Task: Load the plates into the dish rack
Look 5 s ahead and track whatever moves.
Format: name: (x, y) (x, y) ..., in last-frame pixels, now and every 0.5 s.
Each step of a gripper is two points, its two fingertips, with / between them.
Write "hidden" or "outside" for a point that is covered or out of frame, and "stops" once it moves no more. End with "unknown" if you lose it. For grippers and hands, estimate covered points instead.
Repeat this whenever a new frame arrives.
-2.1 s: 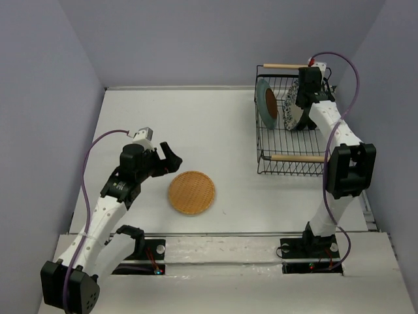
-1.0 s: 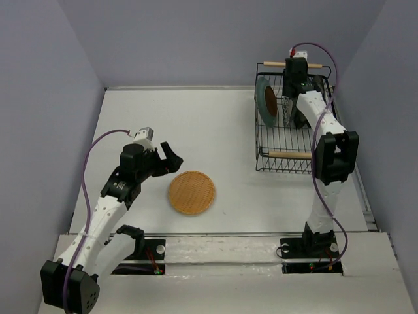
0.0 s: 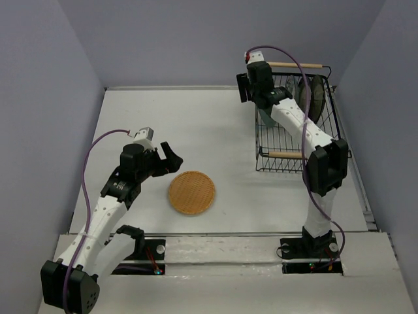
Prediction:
teal plate: (266, 101) (266, 101) (276, 99) (279, 101) stops
robot's right gripper: (248, 92)/(266, 88) (259, 95)/(261, 94) (277, 89)/(277, 89) (286, 94)/(286, 94) (290, 104)/(290, 104) (291, 106)/(291, 106) (293, 91)/(293, 91) (288, 82)/(288, 82) (286, 80)/(286, 80) (284, 75)/(285, 75) (281, 73)/(282, 73)

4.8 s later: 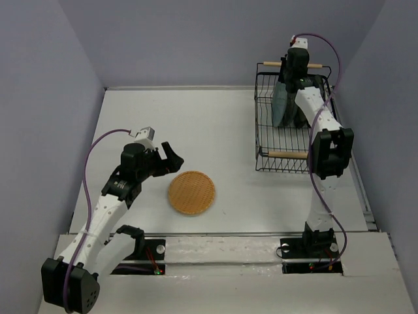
round woven wicker plate: (191, 192) (191, 192) (191, 192) (191, 192) (191, 192) (195, 190) (198, 174) (205, 157) (213, 147) (238, 120) (275, 79)
robot's left gripper: (164, 163)/(183, 160) (164, 163)/(182, 159) (163, 163)/(182, 160) (163, 165)/(182, 161) (158, 183)/(175, 174) (172, 194)/(182, 188) (182, 179)/(182, 178) (183, 153)/(183, 153) (191, 151)/(191, 151) (176, 147)/(191, 148) (163, 157)/(181, 159)
robot's right gripper: (284, 74)/(284, 74) (279, 72)/(283, 73) (278, 69)/(288, 70) (282, 85)/(286, 85) (251, 112)/(256, 112) (248, 130)/(252, 129) (239, 140)/(250, 137) (232, 151)/(245, 146) (227, 155)/(233, 152) (249, 121)/(250, 121) (288, 88)/(289, 88)

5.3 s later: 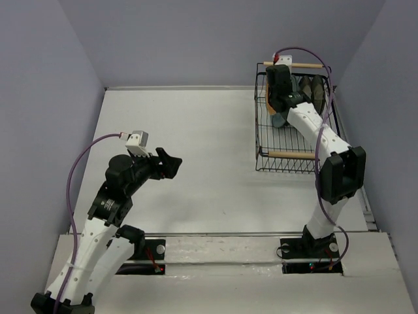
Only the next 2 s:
round woven wicker plate: (271, 90) (269, 96) (265, 99) (267, 105) (269, 107)
robot's right gripper: (281, 94)/(282, 94) (277, 100)/(278, 100) (273, 104)/(274, 104) (266, 102)/(283, 105) (260, 86)/(283, 90)

